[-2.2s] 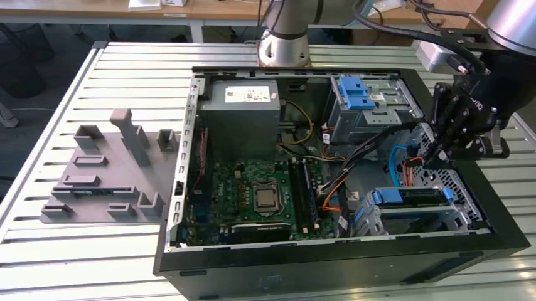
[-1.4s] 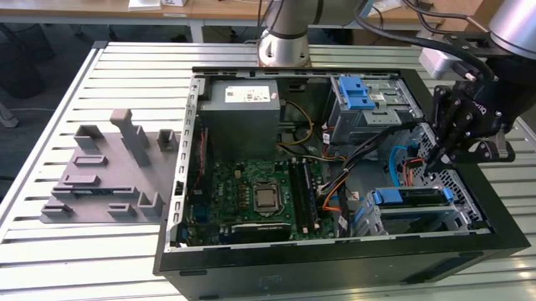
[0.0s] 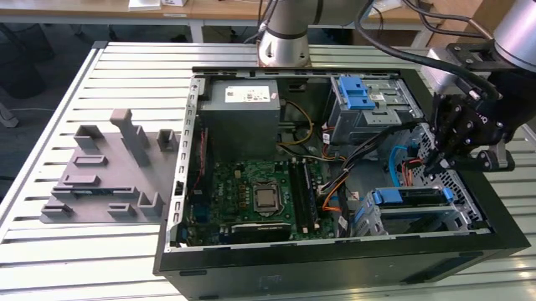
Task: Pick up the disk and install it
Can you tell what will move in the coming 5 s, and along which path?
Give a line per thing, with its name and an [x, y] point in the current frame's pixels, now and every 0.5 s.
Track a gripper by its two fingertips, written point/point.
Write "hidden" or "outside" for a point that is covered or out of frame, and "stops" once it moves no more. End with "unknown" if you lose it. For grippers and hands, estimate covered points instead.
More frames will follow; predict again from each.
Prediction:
gripper: [433, 165]/[435, 169] [433, 171]/[436, 175] [434, 176]/[436, 180] [435, 180]/[437, 184] [435, 180]/[437, 184] [434, 181]/[436, 185] [432, 181]/[434, 185] stops

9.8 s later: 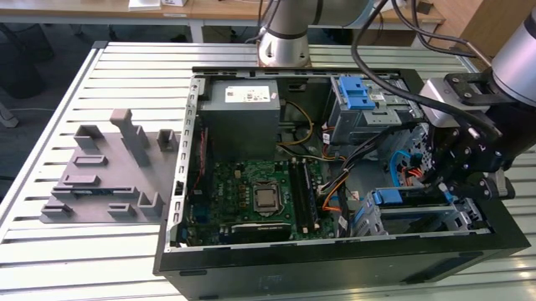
gripper: [429, 183]/[434, 192] [433, 183]/[435, 187] [434, 184]/[435, 184] [435, 183]/[435, 184] [436, 183]/[436, 183] [436, 182]/[437, 182] [438, 181]/[438, 181] [437, 181]/[437, 181] [434, 181]/[434, 181] [430, 181]/[430, 181] [427, 181]/[428, 181]

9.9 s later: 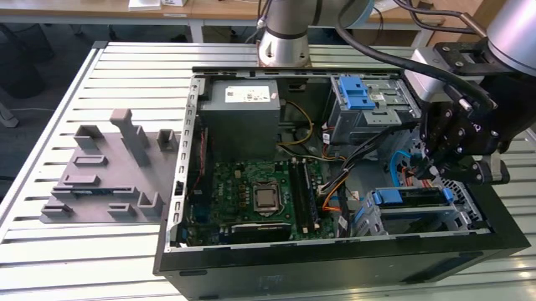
gripper: [424, 175]/[424, 176] [424, 174]/[424, 174] [422, 170]/[422, 170] [420, 166]/[420, 167] [418, 162]/[418, 163] [416, 160]/[417, 161] [415, 159]/[415, 159] [413, 155]/[413, 156] [411, 151]/[413, 156] [409, 150]/[414, 158] [408, 152]/[413, 161]

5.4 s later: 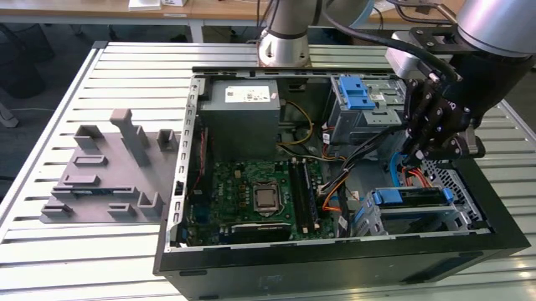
gripper: [407, 154]/[412, 162] [408, 157]/[410, 161] [407, 154]/[408, 158] [406, 155]/[408, 158] [406, 159]/[408, 163] [406, 164]/[408, 168] [408, 170]/[410, 174] [409, 172]/[411, 176] [409, 173]/[411, 177] [410, 176]/[412, 180] [410, 179]/[412, 182]

